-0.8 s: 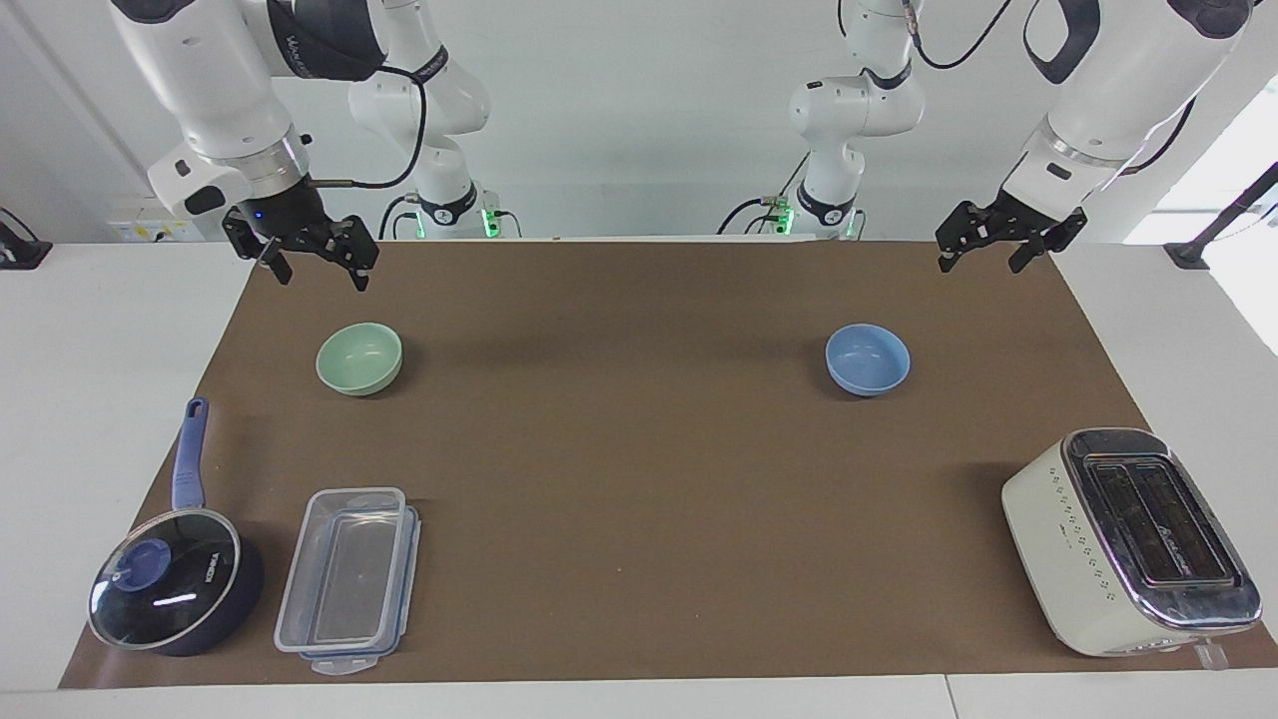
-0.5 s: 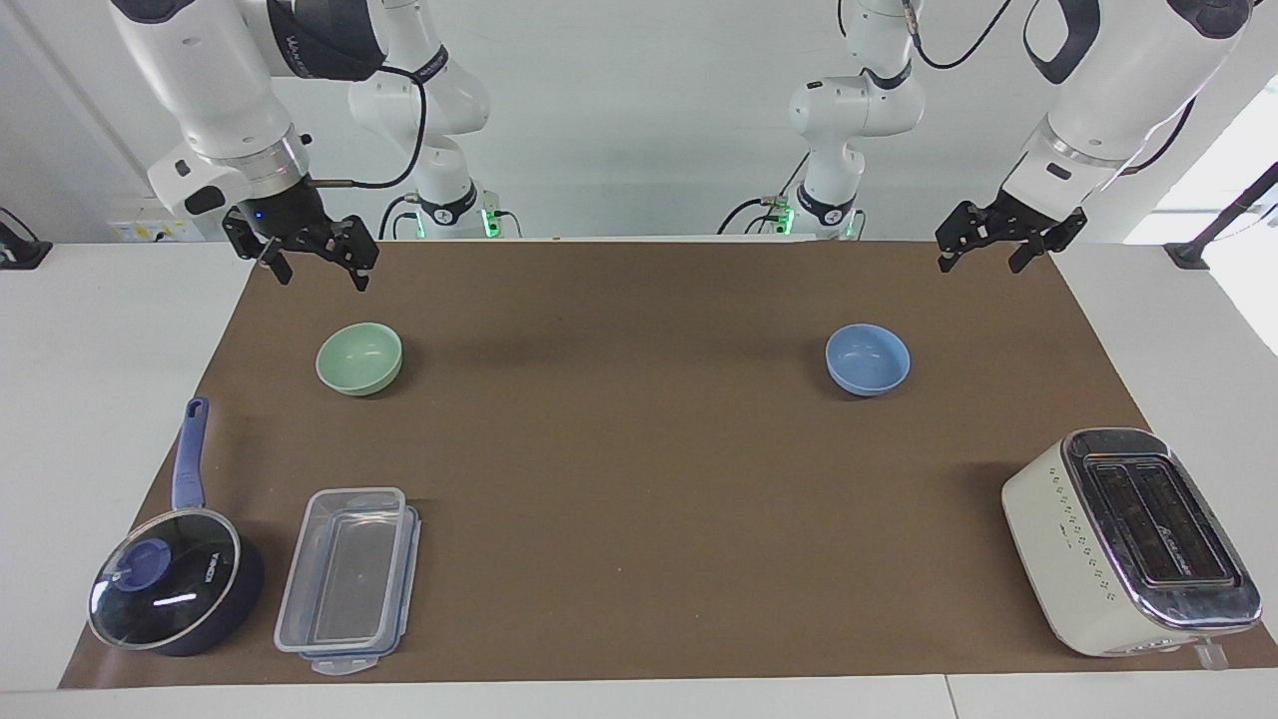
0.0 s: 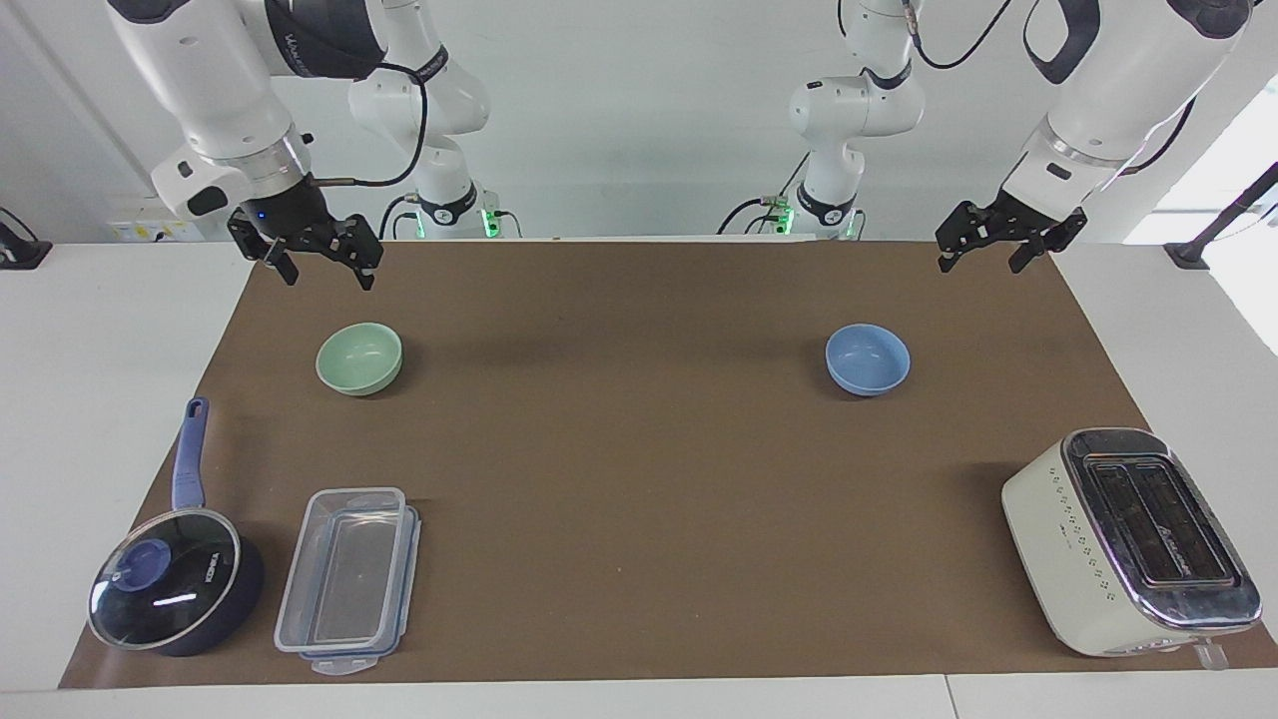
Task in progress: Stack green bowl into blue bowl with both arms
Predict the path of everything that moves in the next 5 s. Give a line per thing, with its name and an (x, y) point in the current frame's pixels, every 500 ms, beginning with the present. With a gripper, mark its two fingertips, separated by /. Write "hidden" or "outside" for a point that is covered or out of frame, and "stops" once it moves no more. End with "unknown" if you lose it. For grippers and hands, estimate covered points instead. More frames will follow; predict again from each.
green bowl: (359, 359) (359, 359) (359, 359) (359, 359) (359, 359) (359, 359) (360, 359) (357, 354) (374, 344) (463, 334) (552, 338)
blue bowl: (867, 359) (867, 359) (867, 359) (866, 359) (864, 359) (849, 360) (704, 362) (622, 364) stops
robot's left gripper: (949, 267)/(1014, 267) (940, 290)/(1003, 289) (892, 347)/(945, 348) (878, 355)/(925, 357) (893, 361)/(900, 361) (905, 362)/(907, 362) (727, 354)/(729, 353) (656, 364)/(658, 363) (660, 364)/(693, 360) (846, 340)/(904, 336) (949, 282)/(1011, 284)
robot's right gripper: (295, 280)/(366, 285) (296, 280)/(366, 285) (292, 291)/(360, 295) (298, 309)/(358, 312) (297, 339)/(352, 342) (294, 354)/(344, 358) (318, 358)/(335, 360) (320, 354)/(323, 355) (322, 344)/(325, 344) (425, 335)/(428, 335) (521, 346)/(523, 346)

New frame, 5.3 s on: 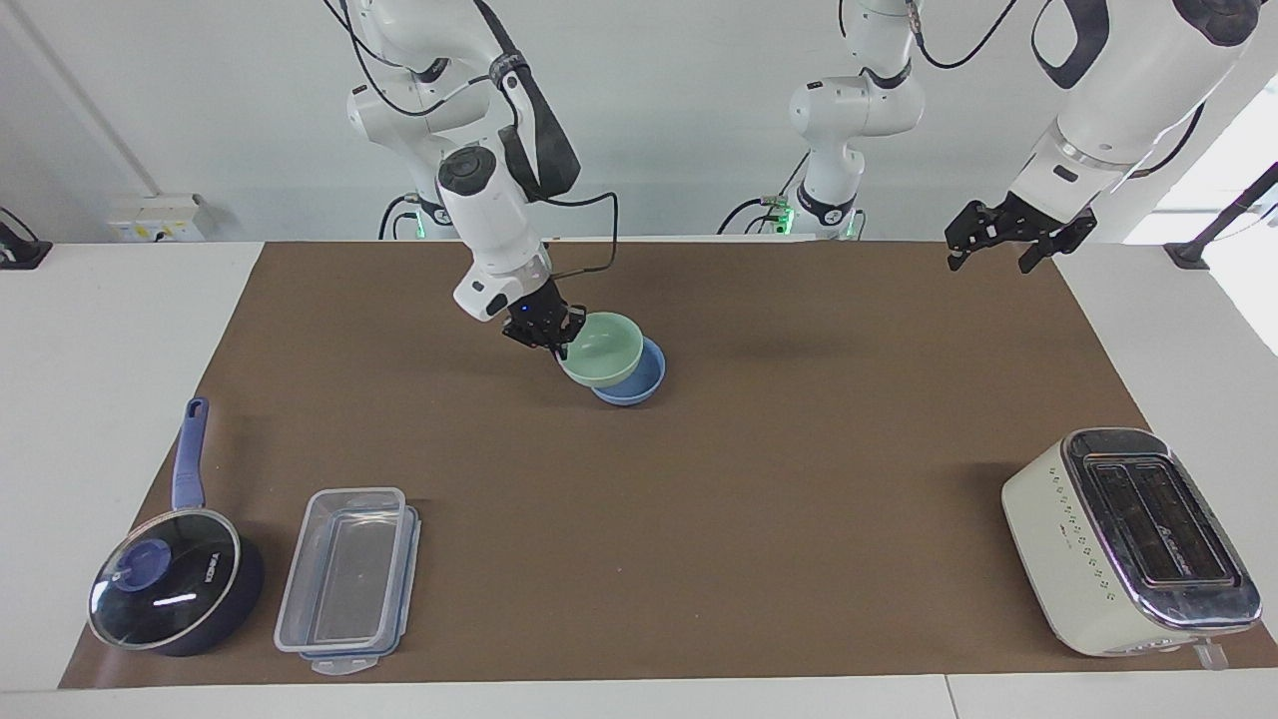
green bowl: (599, 350) (621, 354) stops
robot's right gripper: (560, 358)/(563, 358) (580, 361)/(583, 361) (579, 370)/(582, 370) (585, 363)/(588, 363) (575, 364)/(597, 361) (473, 346)/(527, 343) (354, 350)/(412, 353) (313, 328)/(378, 331) (294, 300)/(368, 303) (290, 293)/(364, 297) (297, 287)/(369, 291)

